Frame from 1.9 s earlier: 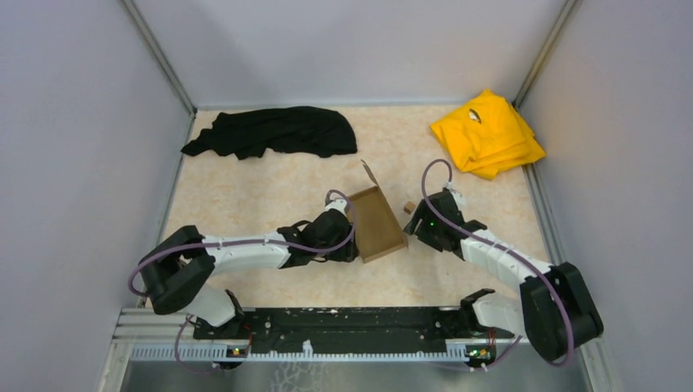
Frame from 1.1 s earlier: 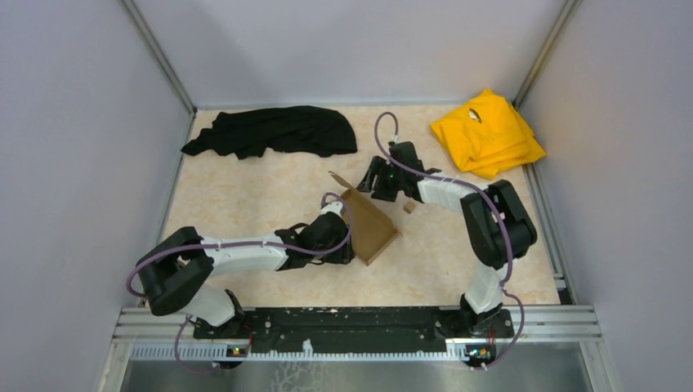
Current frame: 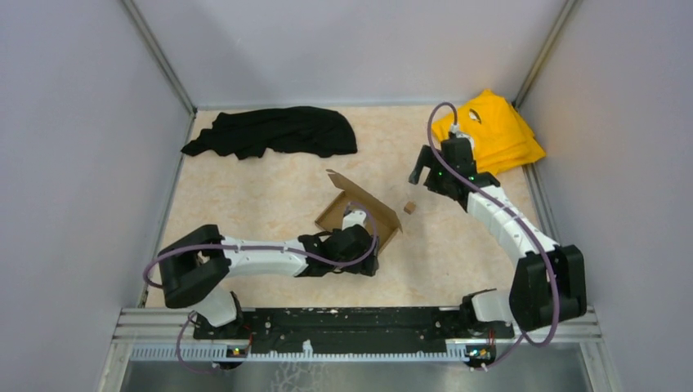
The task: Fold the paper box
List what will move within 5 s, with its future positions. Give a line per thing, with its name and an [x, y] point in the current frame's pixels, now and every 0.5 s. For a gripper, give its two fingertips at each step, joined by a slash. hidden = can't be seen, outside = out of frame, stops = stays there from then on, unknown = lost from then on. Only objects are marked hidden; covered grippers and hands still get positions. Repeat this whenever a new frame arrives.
brown cardboard box: [360, 218] [364, 209] [367, 200] [368, 190] [369, 182] [369, 182] [369, 182] [364, 181] stops
robot's left gripper: [353, 260]/[377, 265] [373, 256]/[393, 261] [372, 240]/[394, 243] [368, 226]/[391, 229] [373, 217]/[397, 220] [359, 219]/[385, 222] [326, 217]/[354, 217] [315, 220]/[343, 219] [313, 221]/[340, 219] stops
robot's right gripper: [412, 176]/[440, 186] [432, 185]/[459, 197] [429, 191]/[456, 202] [425, 192]/[450, 201] [422, 195]/[444, 203] [410, 203]/[430, 206] [410, 202]/[430, 205] [396, 202]/[416, 203] [402, 205]/[415, 205] [405, 204]/[414, 205] [408, 202]/[417, 202]

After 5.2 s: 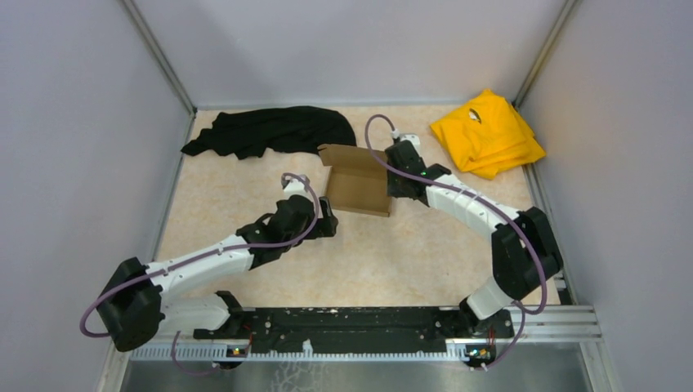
brown cardboard box: [360, 180] [360, 179] [360, 178] [362, 176] [362, 175] [362, 175] [362, 175] [362, 175] [360, 190] [356, 196] [352, 201]
small wooden cube: hidden hidden hidden [356, 189] [356, 189] [356, 189] [356, 189] [356, 189] [352, 195] [347, 201] [342, 207]
robot's left gripper: [308, 221]/[335, 219] [305, 221]/[333, 218] [302, 222]/[329, 219] [295, 225]/[323, 222] [290, 182]/[320, 179] [268, 168]/[296, 165] [280, 165]/[303, 156] [294, 161]/[315, 152] [304, 179]/[324, 171] [297, 208]/[318, 200] [293, 223]/[316, 216]
robot's right gripper: [392, 189]/[401, 189] [362, 183]/[371, 182] [351, 184]/[363, 182] [350, 185]/[364, 182] [363, 157]/[385, 152] [429, 147]/[453, 150] [411, 142]/[434, 150] [391, 147]/[413, 152] [380, 175]/[401, 179] [366, 182]/[388, 184] [351, 180]/[372, 180]

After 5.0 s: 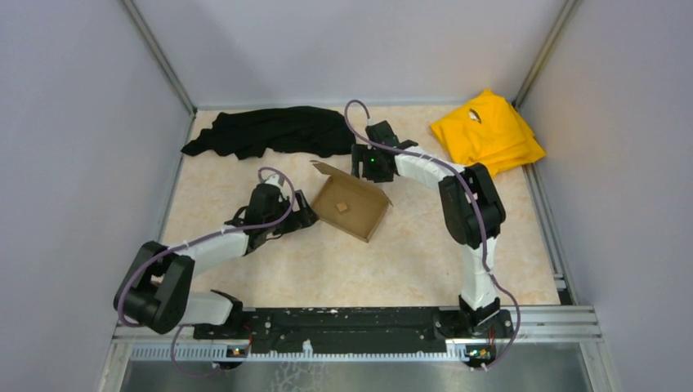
brown cardboard box: [352, 201] [347, 208] [342, 221] stops
small wooden cube: [342, 207] [339, 215] [338, 229] stops
robot's left gripper: [294, 223]/[316, 216] [281, 228]/[305, 221] [274, 226]/[300, 219] [272, 193]/[299, 188] [276, 176]/[303, 176] [281, 183]/[308, 187] [270, 182]/[300, 189] [274, 184]/[299, 190] [286, 189]/[290, 190] [280, 188]/[297, 191] [275, 185]/[305, 192]
robot's right gripper: [351, 180]/[372, 181] [335, 187]/[355, 185] [330, 201]/[350, 195] [359, 152]/[388, 150] [391, 152]/[419, 148] [390, 197]/[407, 185] [382, 197]/[394, 185] [382, 197]/[391, 187] [380, 194]/[388, 186] stops

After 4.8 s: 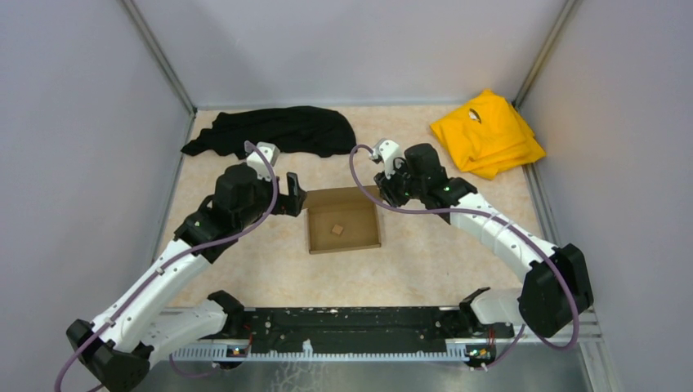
robot's left gripper: [275, 186]/[305, 193] [275, 185]/[305, 192] [275, 186]/[306, 192] [278, 187]/[307, 194] [277, 195]/[302, 201] [281, 192]/[299, 199] [293, 187]/[305, 194] stops

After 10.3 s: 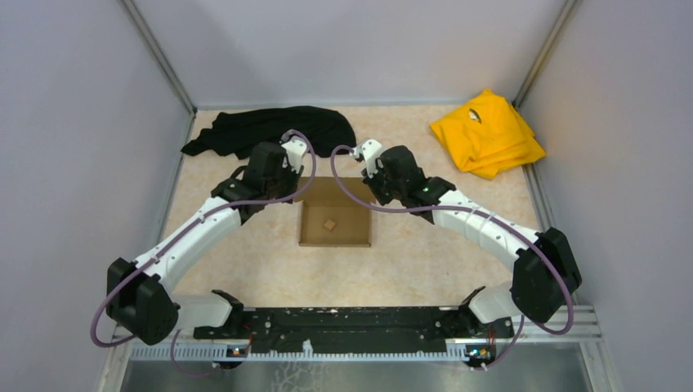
robot's left gripper: [289, 185]/[295, 188] [285, 183]/[294, 187] [285, 183]/[291, 186] [287, 185]/[293, 187] [289, 186]/[292, 188] [291, 187]/[292, 188] [291, 186]/[292, 186] [293, 184]/[293, 184] [298, 183]/[298, 183] [303, 185]/[303, 185] [307, 183]/[307, 183]
robot's right gripper: [371, 188]/[371, 188] [370, 188]/[370, 188] [370, 190]/[370, 190] [370, 191]/[370, 191] [369, 191]/[369, 191] [369, 190]/[369, 190] [370, 185]/[370, 185] [367, 179]/[367, 179] [369, 176]/[369, 176] [371, 175]/[371, 175] [374, 173]/[374, 173]

